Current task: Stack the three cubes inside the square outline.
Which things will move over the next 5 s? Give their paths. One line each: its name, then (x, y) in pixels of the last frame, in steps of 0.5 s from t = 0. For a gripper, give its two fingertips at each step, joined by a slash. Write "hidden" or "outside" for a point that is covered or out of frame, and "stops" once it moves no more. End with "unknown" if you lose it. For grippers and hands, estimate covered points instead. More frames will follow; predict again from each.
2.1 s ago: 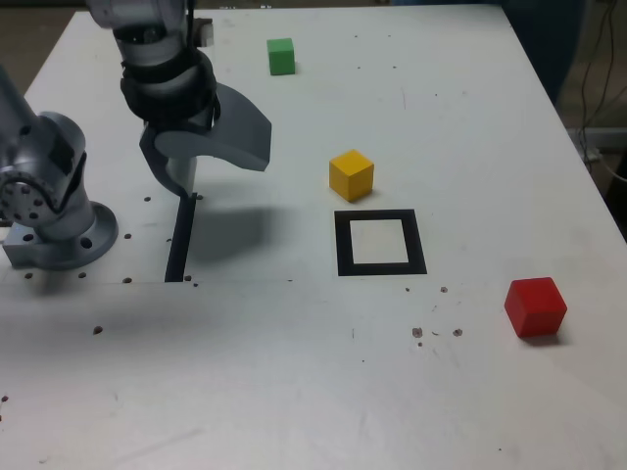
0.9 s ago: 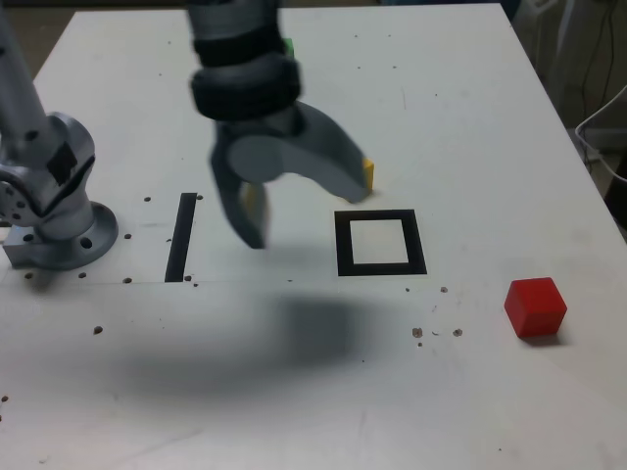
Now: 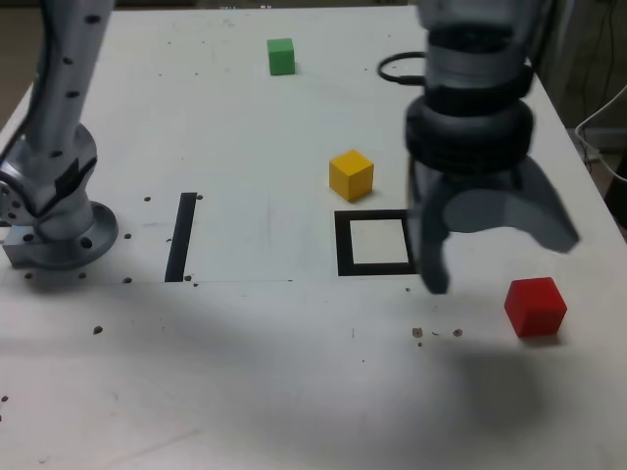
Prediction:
red cube: (535, 307) (535, 307) (535, 307) (535, 307) (535, 307) (526, 300) (481, 261) (436, 223) (395, 195) (369, 211) (373, 224)
gripper: (554, 267)/(441, 271) (593, 307)/(486, 305) (589, 331)/(498, 326) (582, 324)/(505, 320) (577, 318)/(510, 315) (562, 318)/(514, 316) (539, 315)/(512, 314) (470, 241)/(444, 240) (402, 202)/(377, 201) (376, 221)/(354, 219) (381, 234)/(358, 233)

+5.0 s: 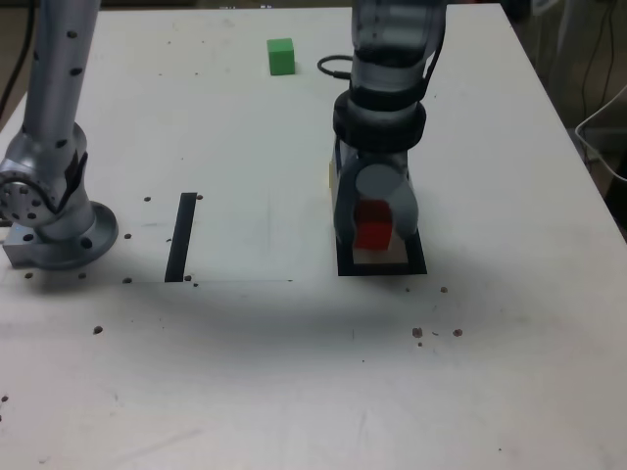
yellow cube: (351, 175) (351, 175) (351, 175) (351, 175) (351, 175) (351, 175) (352, 176) (352, 173) (354, 167) (370, 175) (377, 198)
gripper: (381, 234)/(358, 233) (426, 240)/(359, 237) (438, 236)/(352, 231) (426, 179)/(339, 180) (384, 151)/(310, 157) (375, 165)/(311, 170) (376, 181)/(332, 185) (348, 187)/(333, 188) (342, 166)/(334, 166) (369, 187)/(359, 186) (369, 209)/(358, 208)

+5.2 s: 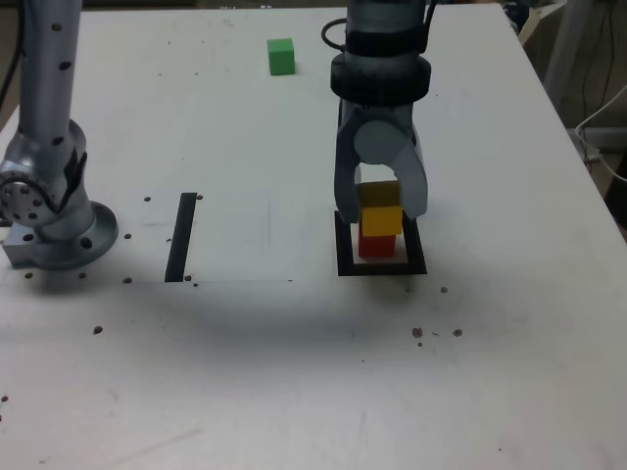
gripper: (380, 215)/(368, 215) (379, 206)/(366, 205) (380, 212)/(355, 211) (408, 215)/(354, 212) (442, 209)/(354, 205) (421, 165)/(331, 162) (387, 91)/(310, 93) (350, 37)/(284, 42) (309, 21)/(251, 24) (310, 51)/(255, 50) (311, 66)/(266, 65)

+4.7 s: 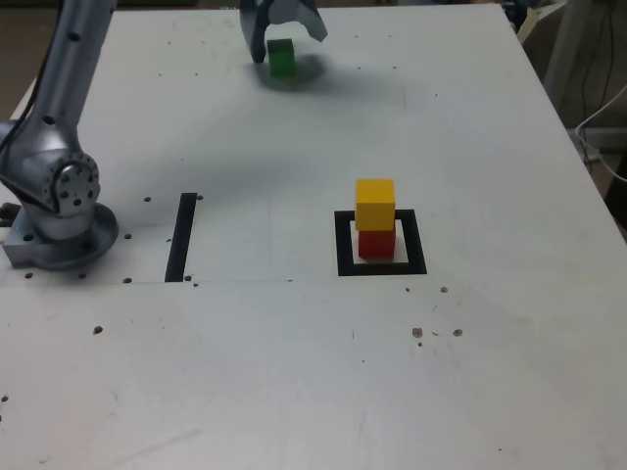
green cube: (281, 57) (282, 57) (286, 56) (287, 55) (289, 50) (313, 36) (330, 63) (345, 110) (359, 154) (365, 159) (371, 164)
gripper: (310, 57)/(260, 56) (309, 70)/(269, 69) (305, 68)/(273, 68) (295, 67)/(277, 67) (288, 56)/(272, 56) (321, 40)/(302, 39) (345, 76)/(322, 75) (351, 117)/(325, 115) (370, 171)/(344, 168) (382, 179)/(357, 176) (386, 181)/(357, 178)

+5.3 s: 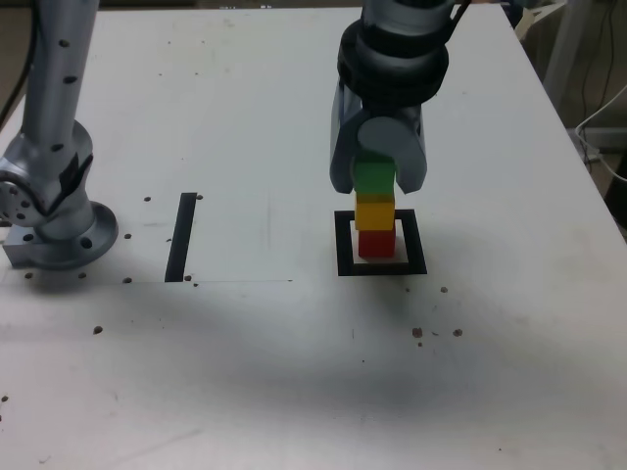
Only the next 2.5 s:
gripper: (388, 182)/(357, 179) (403, 192)/(355, 186) (445, 191)/(354, 180) (415, 142)/(319, 136) (346, 96)/(241, 94) (237, 163)/(146, 145)

